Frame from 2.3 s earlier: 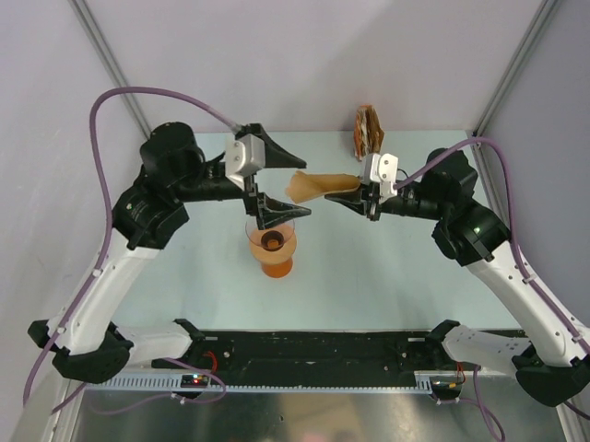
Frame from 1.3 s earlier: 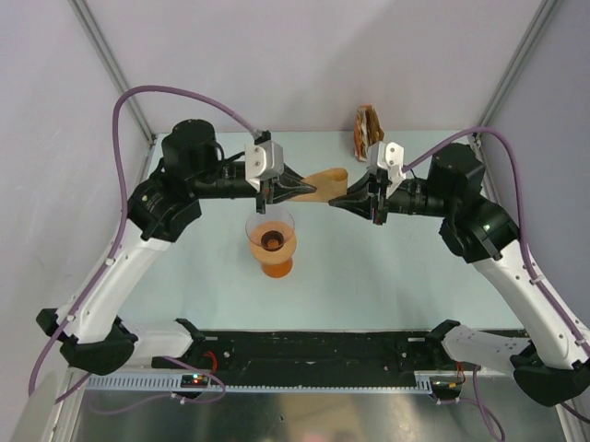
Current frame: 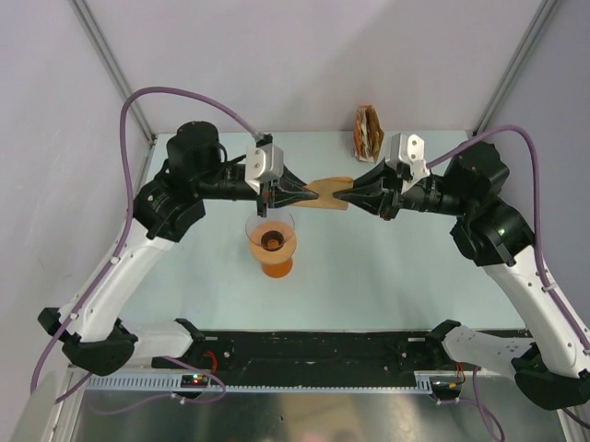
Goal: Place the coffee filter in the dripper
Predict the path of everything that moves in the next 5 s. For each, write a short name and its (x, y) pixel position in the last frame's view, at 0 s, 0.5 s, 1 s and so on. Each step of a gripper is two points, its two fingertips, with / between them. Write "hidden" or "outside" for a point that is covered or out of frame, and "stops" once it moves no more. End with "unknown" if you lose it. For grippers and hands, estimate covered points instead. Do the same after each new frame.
brown paper coffee filter: (326, 193) (324, 197) (321, 201) (317, 205) (314, 208) (316, 165) (318, 152) (322, 153) (323, 160) (323, 174) (323, 188)
robot's left gripper: (318, 194)/(318, 194) (317, 191)/(317, 200) (284, 168)/(290, 198) (299, 180)/(302, 206) (315, 209)/(315, 209) (314, 154)/(314, 154) (318, 151)/(318, 151) (321, 153)/(321, 153) (317, 150)/(324, 157) (281, 143)/(292, 182) (311, 165)/(316, 206)
robot's right gripper: (333, 193)/(334, 190) (335, 189)/(335, 189) (342, 197)/(342, 197) (334, 200)/(334, 200) (326, 204)/(326, 204) (344, 193)/(359, 153) (330, 174)/(349, 134) (326, 170)/(337, 144) (327, 173)/(334, 156) (332, 191)/(334, 180) (330, 199)/(330, 199)

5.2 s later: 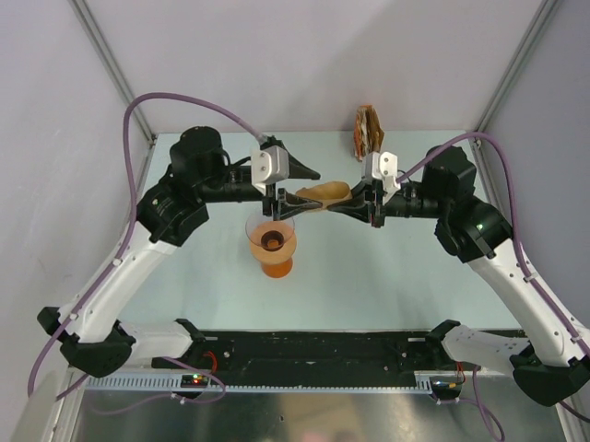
brown paper coffee filter: (323, 195) (325, 195) (327, 194) (326, 195) (326, 200) (327, 197) (325, 191) (326, 195) (319, 206) (321, 181) (324, 161)
robot's left gripper: (321, 178)/(323, 203) (323, 193)/(323, 193) (323, 193)/(323, 193) (324, 194)/(324, 194) (325, 196)/(325, 196) (324, 195)/(324, 195) (321, 180)/(323, 203) (293, 159)/(299, 190) (319, 183)/(321, 203) (324, 180)/(324, 180) (324, 164)/(324, 164)
robot's right gripper: (328, 206)/(328, 205) (333, 213)/(334, 205) (334, 214)/(336, 201) (333, 204)/(335, 192) (335, 193)/(335, 190) (338, 204)/(341, 187) (341, 204)/(341, 204) (343, 209)/(343, 209) (335, 219)/(335, 219) (338, 220)/(346, 185) (326, 188)/(346, 151)

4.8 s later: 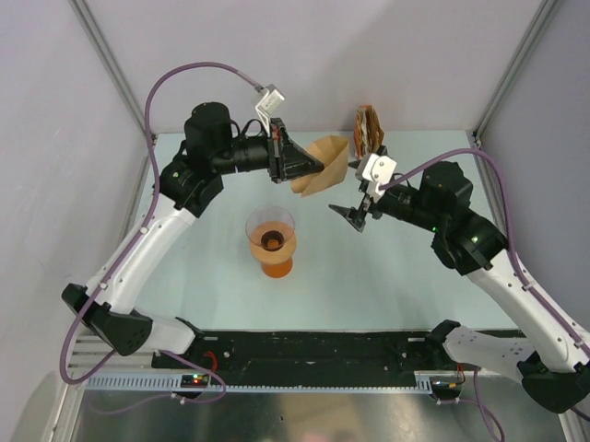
brown paper coffee filter: (322, 165) (326, 155) (327, 160) (327, 174) (329, 186) (330, 193) (328, 195) (326, 199) (324, 204) (321, 206) (321, 208)
robot's left gripper: (324, 166)/(324, 166) (324, 163)/(324, 163) (324, 163)/(325, 165) (321, 170)/(325, 183) (321, 169)/(325, 189) (326, 183)/(327, 191) (316, 167)/(321, 194) (302, 159)/(306, 199) (330, 177)/(332, 220) (337, 200)/(337, 208) (336, 202)/(336, 202)
robot's right gripper: (330, 203)/(348, 164) (326, 176)/(339, 152) (333, 181)/(339, 166) (332, 197)/(335, 184) (333, 206)/(334, 195) (332, 212)/(333, 202) (331, 213)/(331, 208) (330, 218)/(330, 216) (327, 227)/(327, 226) (323, 228)/(323, 226) (333, 223)/(335, 213)

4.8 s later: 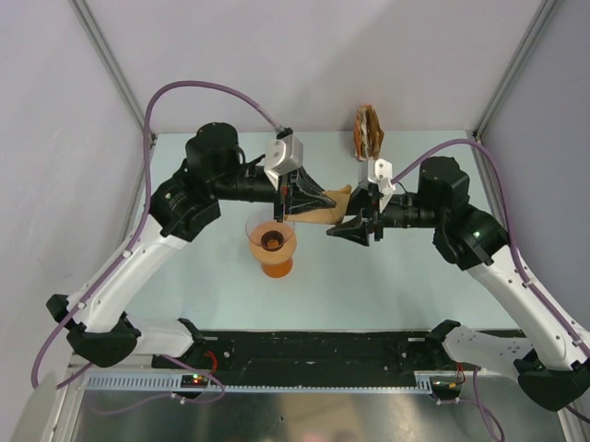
brown paper coffee filter: (322, 207) (321, 208) (319, 210) (319, 210) (318, 209) (317, 209) (312, 215) (313, 210) (313, 171) (316, 159) (319, 157)
robot's left gripper: (337, 203)/(337, 203) (335, 201)/(335, 201) (334, 203)/(334, 203) (332, 206)/(332, 206) (326, 187)/(328, 214) (282, 170)/(290, 199) (303, 188)/(306, 213) (319, 215)/(319, 215) (319, 167)/(319, 167) (321, 164)/(321, 164) (323, 163)/(323, 163)
robot's right gripper: (327, 230)/(328, 213) (335, 224)/(336, 213) (336, 213)/(337, 209) (336, 207)/(337, 197) (338, 199)/(338, 199) (343, 201)/(343, 201) (337, 206)/(337, 206) (331, 206)/(332, 194) (330, 198)/(344, 161) (318, 180)/(332, 151) (322, 176)/(329, 159)

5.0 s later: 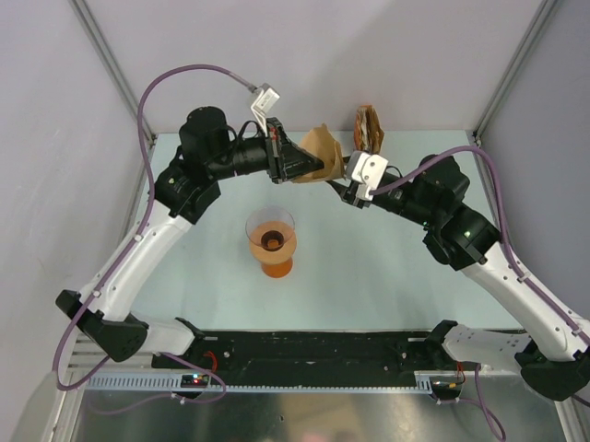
brown paper coffee filter: (319, 157) (319, 167) (323, 192) (322, 207) (320, 211) (318, 215) (319, 214) (319, 214) (319, 214) (319, 214) (315, 212)
robot's left gripper: (323, 163)/(323, 163) (309, 150)/(321, 164) (283, 151)/(291, 193) (322, 179)/(325, 219) (330, 199)/(331, 210) (332, 203)/(332, 203) (332, 193)/(333, 217) (346, 209)/(345, 219) (346, 211)/(346, 212) (344, 207)/(344, 207) (307, 159)/(315, 193)
robot's right gripper: (322, 176)/(329, 159) (325, 180)/(329, 168) (331, 206)/(331, 203) (326, 223)/(326, 223) (322, 229)/(322, 229) (332, 230)/(332, 226) (332, 227)/(332, 227) (330, 227)/(330, 227) (330, 226)/(330, 226) (330, 224)/(330, 224) (335, 223)/(335, 223)

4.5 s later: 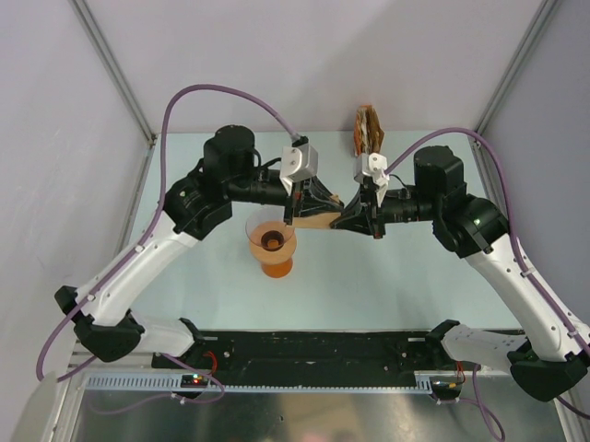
brown paper coffee filter: (319, 214) (314, 212) (309, 210) (304, 206) (296, 185) (292, 172) (278, 180) (268, 200) (270, 220) (271, 230) (270, 230)
robot's left gripper: (344, 208)/(344, 208) (300, 159)/(309, 192) (296, 177)/(303, 204) (309, 206)/(309, 206) (294, 192)/(294, 192) (290, 182)/(290, 182) (278, 172)/(278, 172) (263, 194)/(263, 194) (266, 209)/(266, 209) (245, 199)/(271, 211) (187, 173)/(218, 171)
robot's right gripper: (330, 223)/(330, 223) (336, 223)/(336, 223) (330, 219)/(330, 219) (318, 221)/(318, 221) (304, 231)/(309, 195) (298, 192)/(306, 173) (304, 204)/(311, 185) (322, 205)/(331, 181) (320, 208)/(329, 189) (311, 204)/(318, 188) (268, 210)/(270, 202)

